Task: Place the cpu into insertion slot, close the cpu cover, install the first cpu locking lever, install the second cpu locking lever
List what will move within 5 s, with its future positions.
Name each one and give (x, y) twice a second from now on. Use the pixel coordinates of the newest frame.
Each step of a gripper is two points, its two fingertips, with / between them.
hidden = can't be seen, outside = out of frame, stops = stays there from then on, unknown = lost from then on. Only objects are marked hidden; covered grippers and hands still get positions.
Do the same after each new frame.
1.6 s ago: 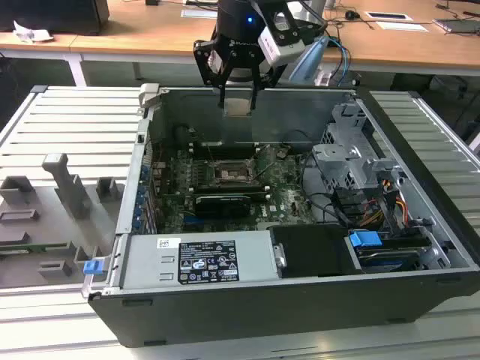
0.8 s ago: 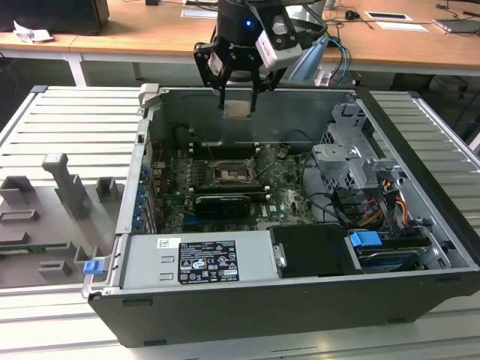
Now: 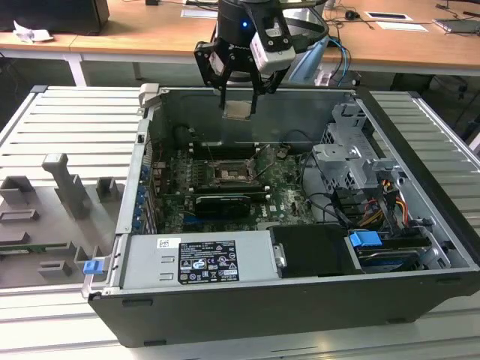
gripper: (251, 114)/(225, 111) (252, 115)/(226, 110) (252, 115)/(227, 110) (253, 116)/(228, 110) (253, 117)/(229, 110) (253, 118)/(230, 110) (254, 120)/(232, 110) (254, 121)/(233, 111) (254, 123)/(234, 111) stops

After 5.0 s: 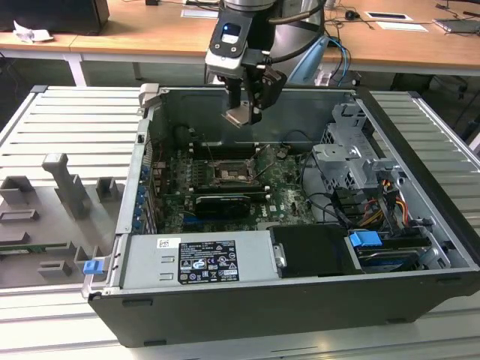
square silver cpu: (240, 115) (240, 117) (241, 118) (241, 120) (241, 120) (241, 122) (241, 123) (241, 124) (241, 125) stops
gripper: (253, 125)/(236, 112) (253, 127)/(237, 114) (253, 129)/(238, 115) (252, 130)/(239, 116) (252, 131)/(240, 117) (252, 133)/(241, 118) (251, 134)/(241, 119) (251, 135)/(242, 120) stops

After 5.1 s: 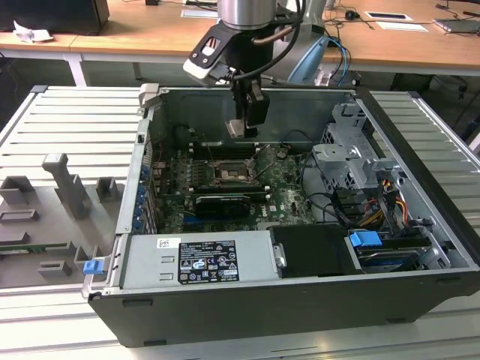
square silver cpu: (241, 128) (239, 130) (238, 132) (238, 135) (237, 137) (235, 142) (233, 146) (230, 148) (229, 150) stops
gripper: (250, 139)/(243, 124) (248, 141)/(242, 125) (247, 145)/(242, 129) (246, 147)/(241, 131) (245, 150)/(240, 134) (243, 156)/(240, 140) (238, 157)/(235, 141) (235, 160)/(233, 144) (234, 162)/(233, 146) stops

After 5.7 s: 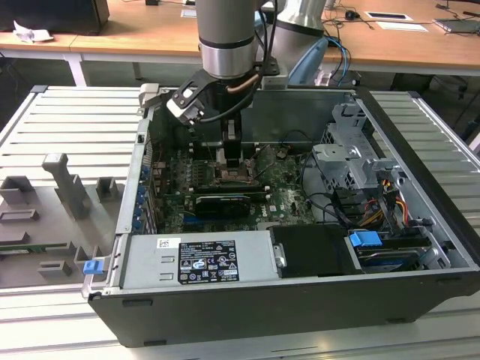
square silver cpu: (229, 156) (229, 158) (230, 161) (231, 165) (231, 166) (232, 169) stops
gripper: (234, 169)/(232, 153) (234, 170)/(233, 154) (235, 173)/(233, 157) (235, 177)/(233, 161) (236, 178)/(234, 162) (235, 181)/(234, 165) stops

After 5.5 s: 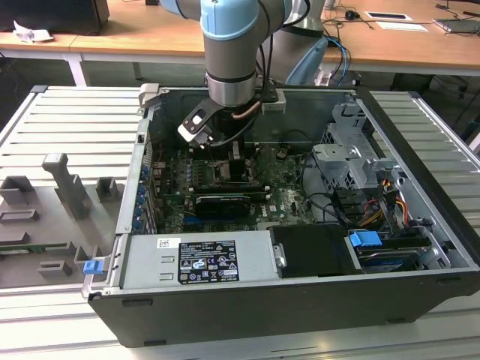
gripper: (237, 183)/(235, 167) (237, 183)/(235, 168) (237, 183)/(235, 168) (237, 183)/(235, 168) (237, 184)/(235, 166) (238, 184)/(236, 166) (238, 183)/(236, 165) (239, 179)/(236, 162) (239, 174)/(237, 156) (239, 169)/(237, 156) (239, 169)/(238, 164)

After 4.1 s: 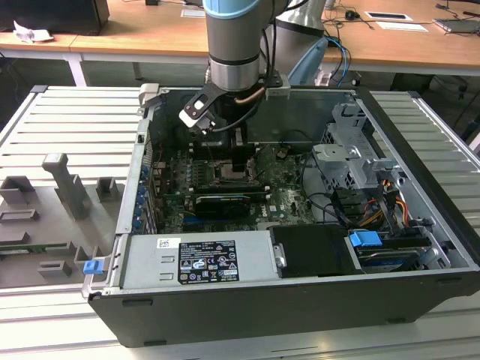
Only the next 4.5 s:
gripper: (239, 173)/(237, 155) (239, 170)/(237, 157) (239, 168)/(239, 165) (235, 167)/(235, 167) (234, 167)/(234, 167) (237, 166)/(237, 166) (237, 160)/(237, 160) (238, 156)/(238, 155) (238, 153)/(238, 153) (240, 153)/(240, 153)

